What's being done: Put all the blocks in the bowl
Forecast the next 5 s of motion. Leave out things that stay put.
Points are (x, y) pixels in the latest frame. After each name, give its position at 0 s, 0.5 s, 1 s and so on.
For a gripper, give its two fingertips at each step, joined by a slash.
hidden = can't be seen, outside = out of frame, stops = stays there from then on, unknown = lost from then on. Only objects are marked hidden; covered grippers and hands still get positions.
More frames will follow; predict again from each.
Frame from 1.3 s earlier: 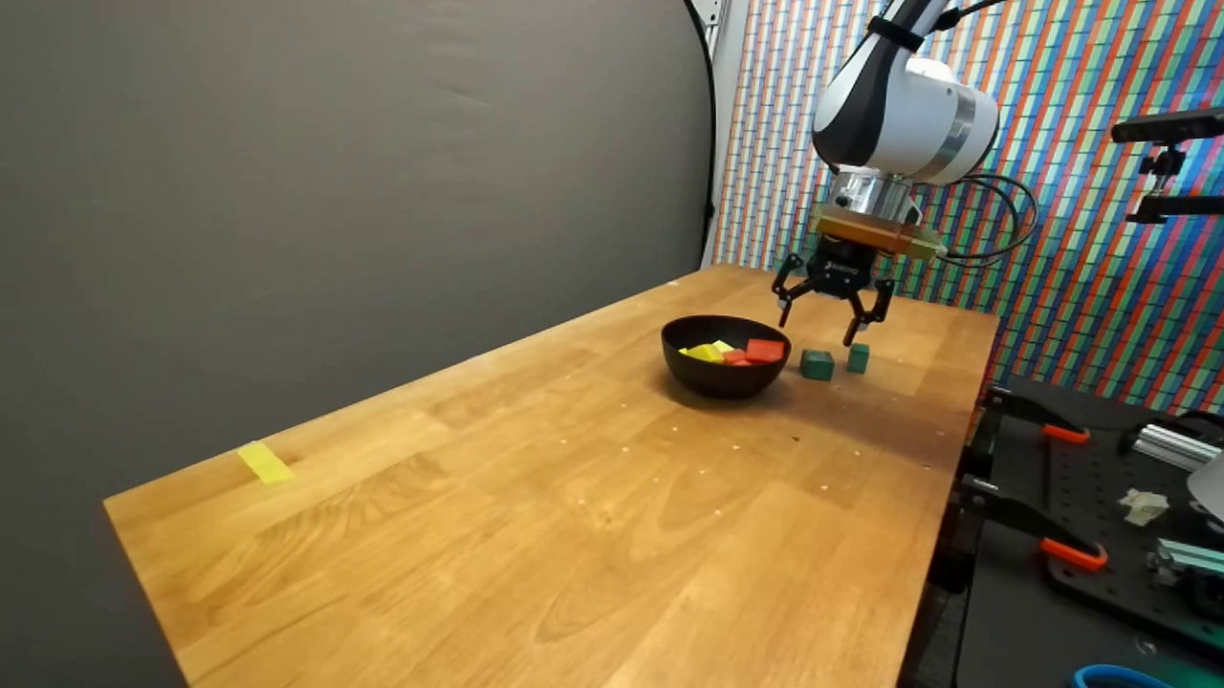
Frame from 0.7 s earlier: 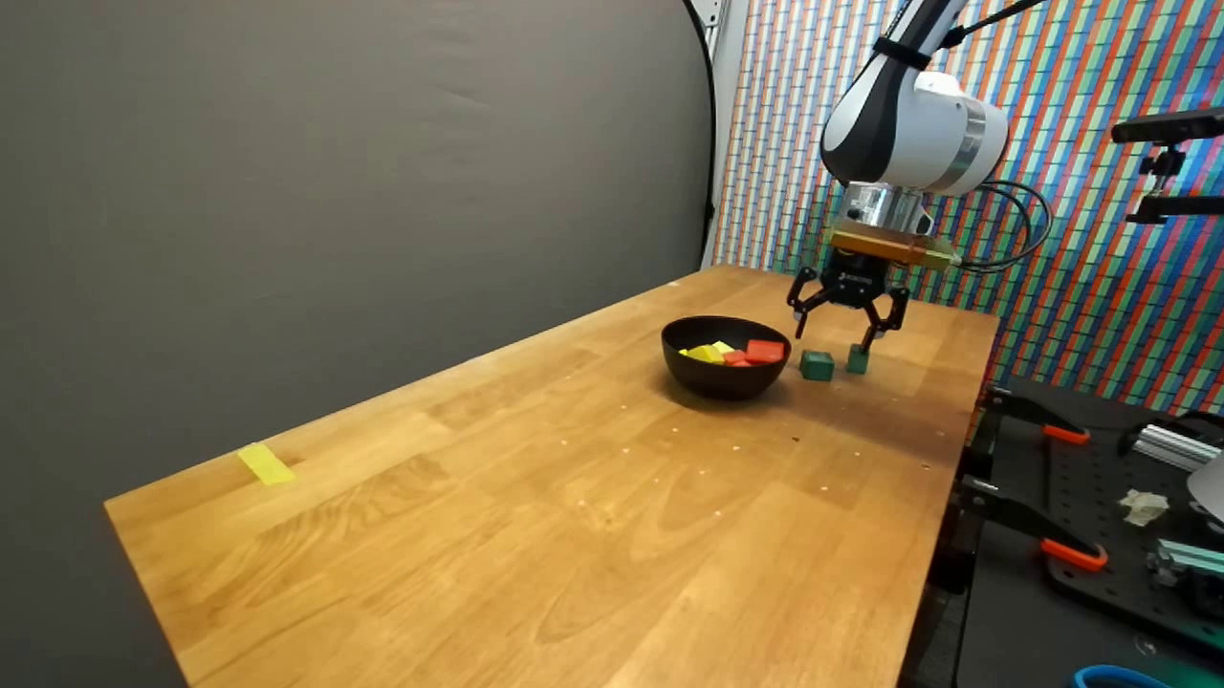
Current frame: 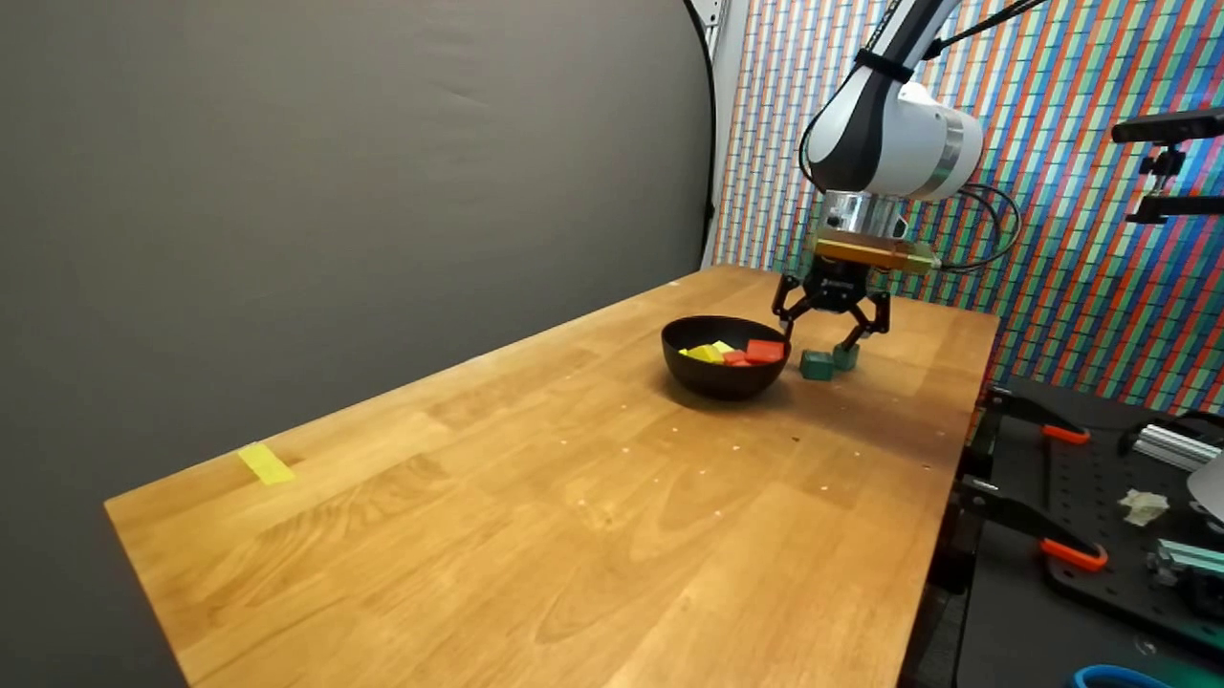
dark green cube: (817, 365) (817, 365) (817, 365) (816, 364) (796, 339) (765, 288) (708, 334) stops
gripper: (843, 357)/(787, 347) (850, 359)/(790, 353) (858, 368)/(800, 364) (830, 365)/(801, 362) (823, 347)/(795, 344) (784, 288)/(757, 285) (736, 312)/(702, 306) (807, 293)/(754, 289) (972, 228)/(935, 238) (926, 270)/(881, 271) (876, 320)/(825, 315)

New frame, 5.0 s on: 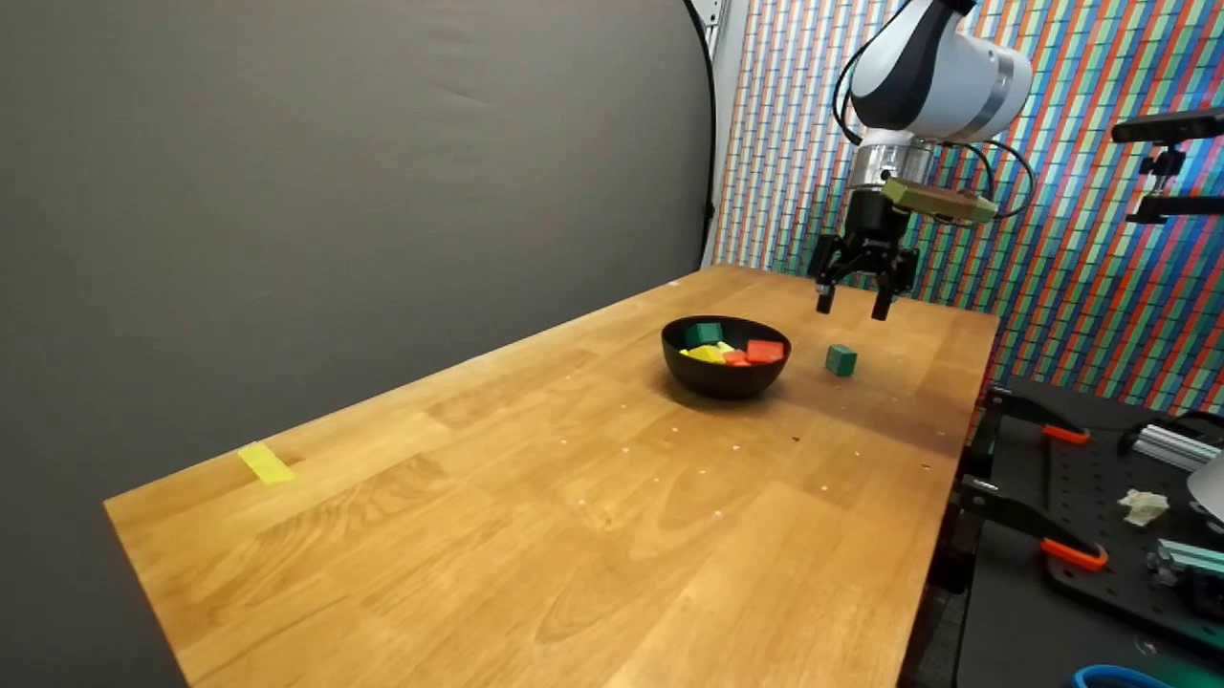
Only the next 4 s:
small green block: (841, 359) (841, 359) (841, 359) (837, 341) (817, 279) (763, 268) (734, 355) (731, 367) (731, 367)
gripper: (876, 320)/(825, 315) (877, 330)/(827, 327) (862, 357)/(822, 357) (848, 359)/(832, 359) (830, 283)/(818, 285) (771, 266)/(760, 267) (784, 309)/(758, 308) (856, 278)/(836, 255) (914, 286)/(905, 269)

